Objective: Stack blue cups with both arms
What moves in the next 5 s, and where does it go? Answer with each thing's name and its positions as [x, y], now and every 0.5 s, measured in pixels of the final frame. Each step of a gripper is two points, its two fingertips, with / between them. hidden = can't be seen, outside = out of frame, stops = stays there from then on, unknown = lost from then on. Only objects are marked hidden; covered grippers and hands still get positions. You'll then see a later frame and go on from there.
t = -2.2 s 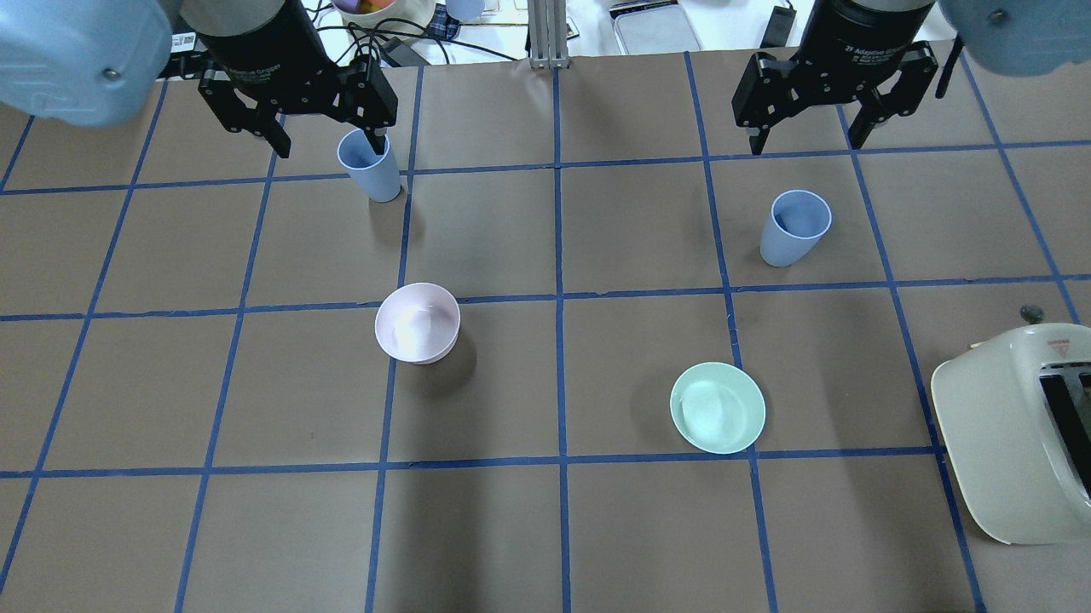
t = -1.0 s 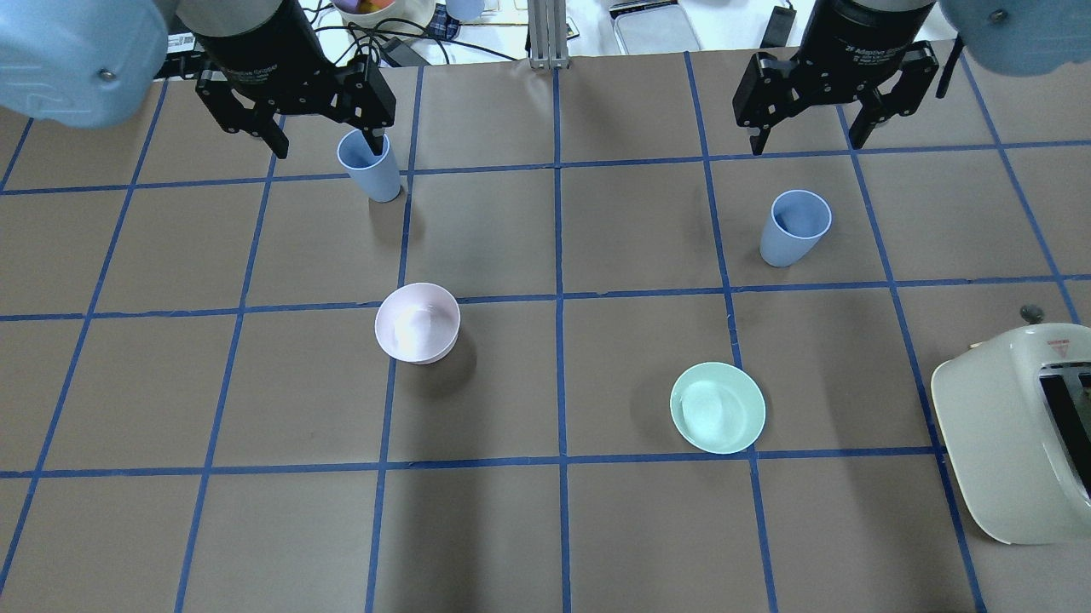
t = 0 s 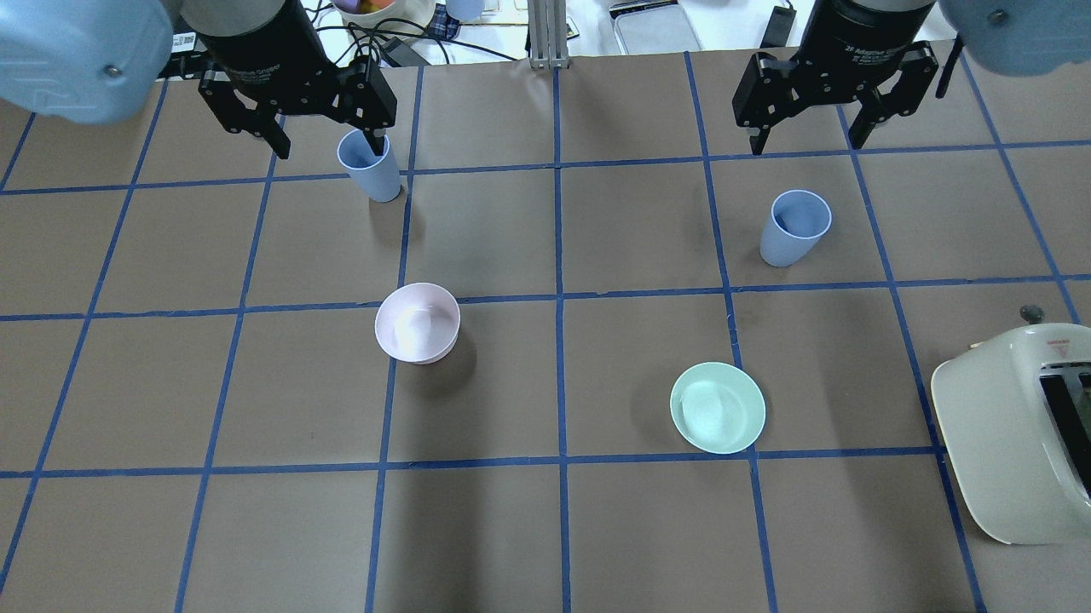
blue cup: [370, 165] [370, 165] [370, 165] [370, 165] [370, 165] [436, 204] [509, 247] [543, 278] stops
robot's left gripper: [292, 153]/[377, 150] [327, 152]/[400, 149] [353, 127]/[415, 127] [364, 144]/[420, 144] [378, 159]/[398, 159] [432, 143]/[434, 143] [548, 213]/[551, 213] [569, 271]/[571, 271] [568, 274]/[572, 273] [545, 251]/[581, 245] [453, 195]/[526, 182]

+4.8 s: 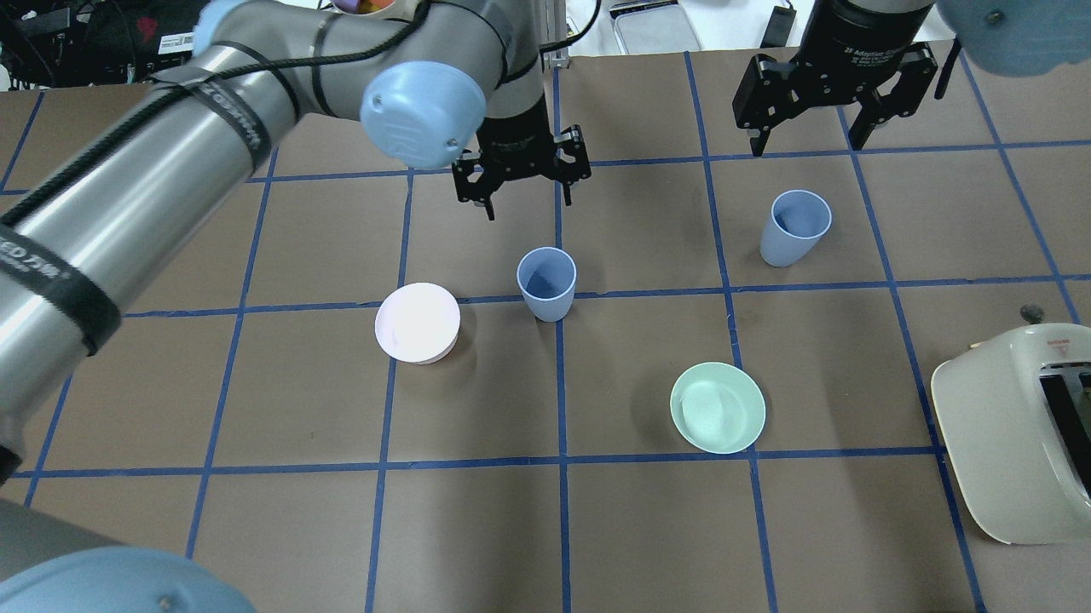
blue cup: [794, 228] [794, 228] [794, 228] [794, 228] [790, 223] [782, 214] [773, 204] [665, 214] [572, 236] [547, 255] [544, 260]
robot's left gripper: [494, 214]/[559, 201] [375, 165]/[452, 155] [305, 189]/[391, 184] [291, 198]/[377, 197] [287, 203]/[373, 201] stops
robot's right gripper: [761, 146]/[851, 142] [801, 151]/[887, 153] [822, 190]/[896, 195] [825, 217]/[889, 223] [825, 224]/[873, 229] [834, 223]/[841, 224] [818, 198]/[821, 199] [707, 181]/[710, 181] [602, 222]/[606, 222] [584, 238]/[587, 238] [581, 237]/[585, 237]

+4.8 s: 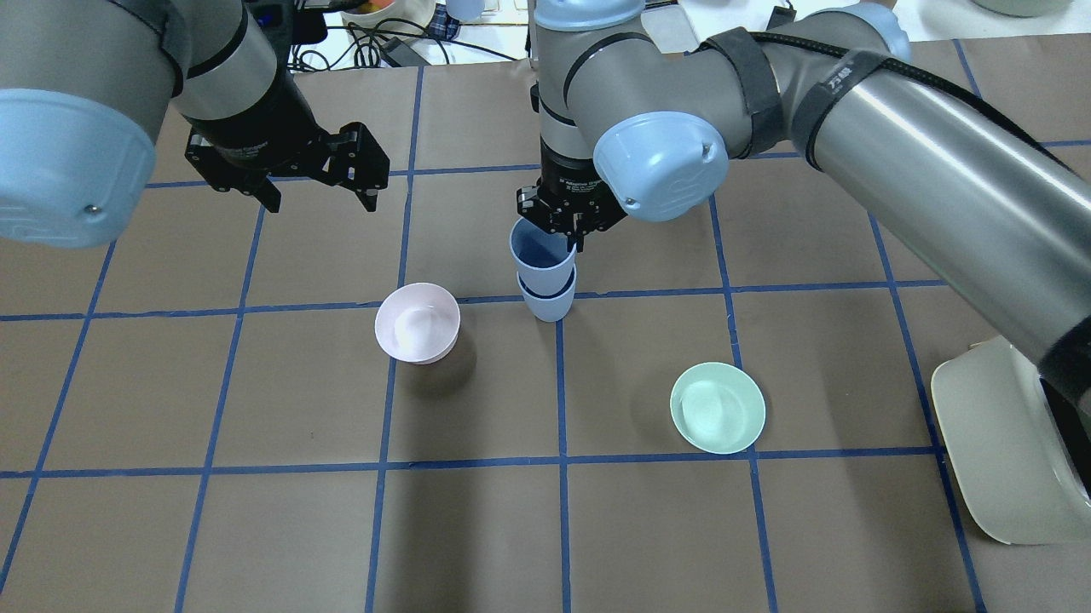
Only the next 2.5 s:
robot's right gripper: [581, 236]/[585, 236] [576, 243]/[592, 242] [585, 201]/[650, 203] [712, 158]/[795, 157] [784, 165]/[875, 160] [795, 161]/[887, 154]

